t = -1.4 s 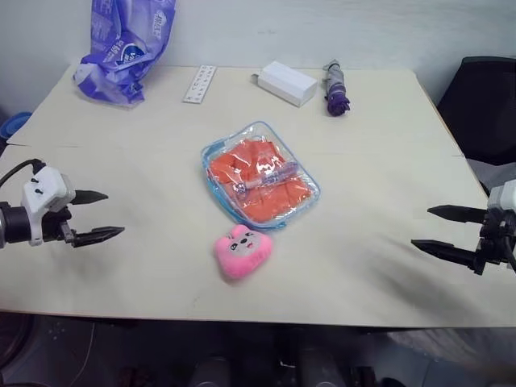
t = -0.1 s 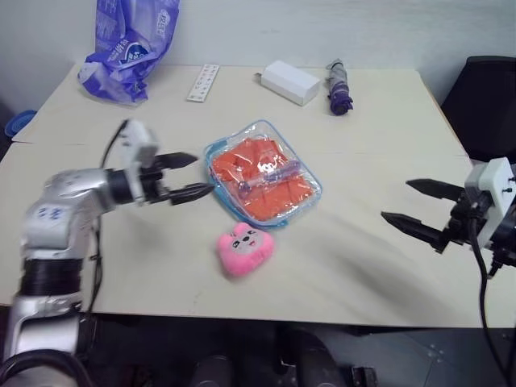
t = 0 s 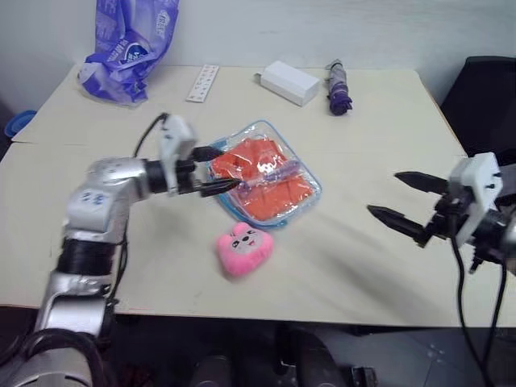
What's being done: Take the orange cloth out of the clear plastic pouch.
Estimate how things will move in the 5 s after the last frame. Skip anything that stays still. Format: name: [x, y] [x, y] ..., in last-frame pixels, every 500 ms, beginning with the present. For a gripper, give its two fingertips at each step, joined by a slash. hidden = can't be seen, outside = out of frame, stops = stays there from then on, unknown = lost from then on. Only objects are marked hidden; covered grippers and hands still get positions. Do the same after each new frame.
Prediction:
clear plastic pouch with blue trim: [263, 173] [258, 173] [252, 173] [260, 173] [260, 173] [260, 173] [261, 173] [263, 173] [260, 182] [257, 185] [256, 185]
orange cloth: [261, 177] [256, 177] [251, 177] [259, 177] [259, 177] [259, 177] [259, 176] [261, 175] [259, 183] [255, 186] [255, 186]
purple lanyard in clear wrapper: [268, 178] [212, 181] [156, 183] [101, 194] hidden hidden hidden [85, 199] [83, 202] [85, 203] hidden
left gripper: [225, 152]/[242, 181] [186, 166]/[196, 187] [147, 180]/[149, 192] [110, 198]/[108, 203] [146, 181]/[144, 193] [182, 165]/[179, 182] [209, 159]/[207, 177] [221, 163]/[221, 172] [218, 184]/[218, 190] [208, 184]/[205, 210] [227, 212]/[216, 247]
right gripper: [393, 175]/[367, 206] [366, 179]/[344, 214] [340, 184]/[320, 221] [319, 189]/[304, 229] [327, 193]/[309, 231] [335, 197]/[315, 234] [345, 197]/[322, 233] [346, 194]/[324, 232] [332, 198]/[312, 237] [331, 197]/[313, 236] [331, 209]/[317, 250]

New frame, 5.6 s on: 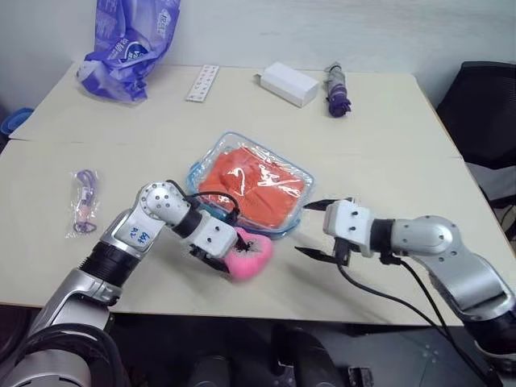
clear plastic pouch with blue trim: [253, 185] [247, 185] [261, 188] [270, 198] [270, 200] [276, 201] [279, 202] [281, 211] [284, 197] stops
orange cloth: [252, 185] [246, 185] [262, 189] [272, 201] [272, 202] [275, 203] [278, 203] [283, 212] [285, 197] [283, 198] [282, 201]
pink plush toy: [245, 253] [237, 255] [213, 239] [172, 219] [179, 214] [195, 234] [196, 235] [197, 240] stops
left gripper: [248, 246]/[231, 273] [232, 252]/[227, 260] [207, 236]/[203, 244] [160, 212]/[156, 223] [164, 199]/[167, 219] [227, 204]/[220, 229] [246, 209]/[240, 223] [248, 212]/[251, 219] [252, 210]/[244, 225] [234, 198]/[229, 219] [234, 206]/[235, 212]
right gripper: [302, 207]/[293, 247] [278, 214]/[277, 232] [299, 217]/[302, 222] [318, 229]/[322, 234] [328, 224]/[321, 256] [335, 233]/[324, 265] [339, 238]/[325, 268] [322, 234]/[310, 265] [318, 238]/[305, 268] [326, 243]/[314, 274] [324, 242]/[312, 274]

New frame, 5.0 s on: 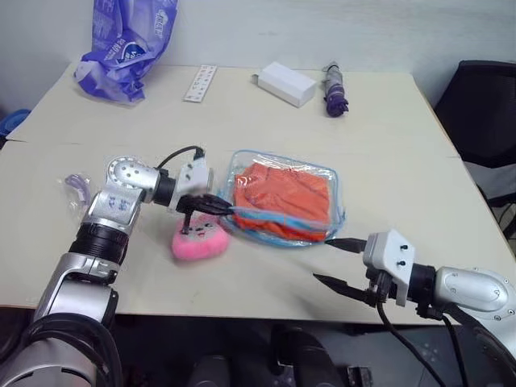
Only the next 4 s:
clear plastic pouch with blue trim: [282, 198] [300, 194] [300, 189] [293, 177] [293, 183] [295, 184] [300, 175] [276, 180] [264, 189]
orange cloth: [282, 201] [298, 195] [297, 190] [290, 176] [292, 183] [293, 184] [297, 213] [360, 248] [383, 210]
pink plush toy: [199, 239] [208, 243] [207, 242] [208, 240] [208, 240] [211, 240] [222, 231] [213, 235] [210, 248]
left gripper: [234, 206]/[235, 212] [261, 193]/[263, 199] [264, 192]/[266, 196] [267, 194]/[268, 199] [264, 195]/[266, 200] [270, 187]/[272, 192] [263, 173]/[265, 177] [233, 196]/[234, 201] [222, 211]/[222, 218]
right gripper: [324, 242]/[312, 274] [304, 209]/[292, 230] [299, 204]/[285, 223] [296, 199]/[281, 216] [289, 196]/[283, 210] [293, 199]/[290, 204] [312, 228]/[310, 236] [384, 255]/[385, 266] [403, 221]/[401, 228]

